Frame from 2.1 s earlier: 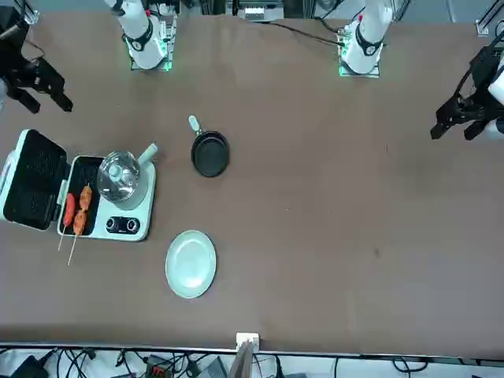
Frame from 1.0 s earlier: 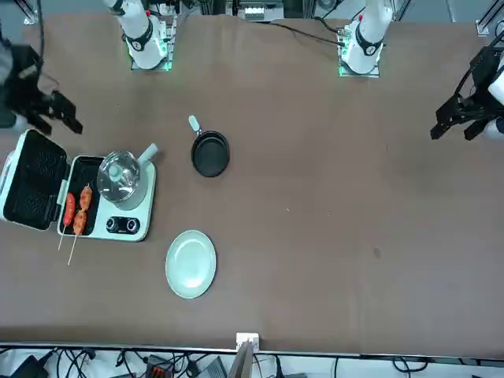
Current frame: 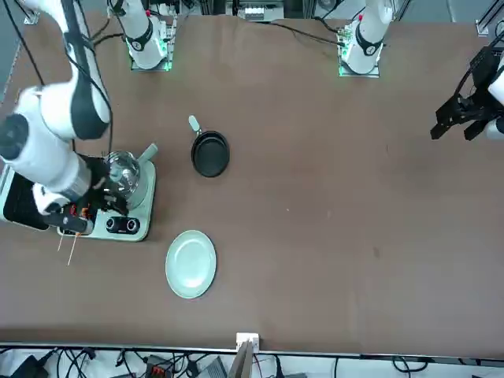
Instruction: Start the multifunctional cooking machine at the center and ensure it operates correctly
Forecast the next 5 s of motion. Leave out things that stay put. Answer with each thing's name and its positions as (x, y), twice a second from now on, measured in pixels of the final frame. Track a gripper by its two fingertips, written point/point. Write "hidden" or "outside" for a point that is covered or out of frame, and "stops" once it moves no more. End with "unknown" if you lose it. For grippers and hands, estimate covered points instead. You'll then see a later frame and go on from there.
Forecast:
left gripper: (126, 213)/(100, 209) (134, 228)/(110, 220) (133, 231)/(109, 221) (130, 230)/(106, 220) (127, 230)/(104, 220) (124, 229)/(104, 221) (121, 228)/(105, 221) (118, 227)/(106, 222) (118, 225)/(106, 224) stops

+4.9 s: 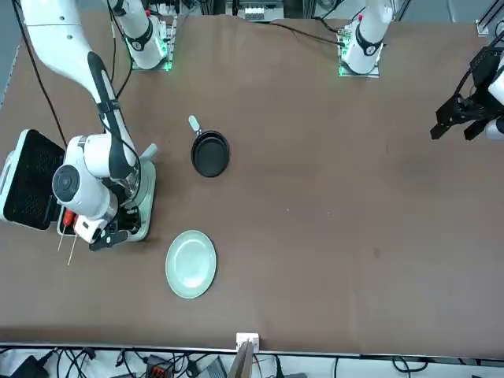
left gripper: (117, 222)/(106, 227) (117, 221)/(106, 228) (117, 220)/(107, 228) (117, 220)/(107, 229) (117, 219)/(107, 230) (121, 215)/(104, 234) (126, 216)/(106, 237) (111, 221)/(87, 240) (98, 201)/(70, 214) (92, 184)/(61, 192) (85, 158)/(53, 161)

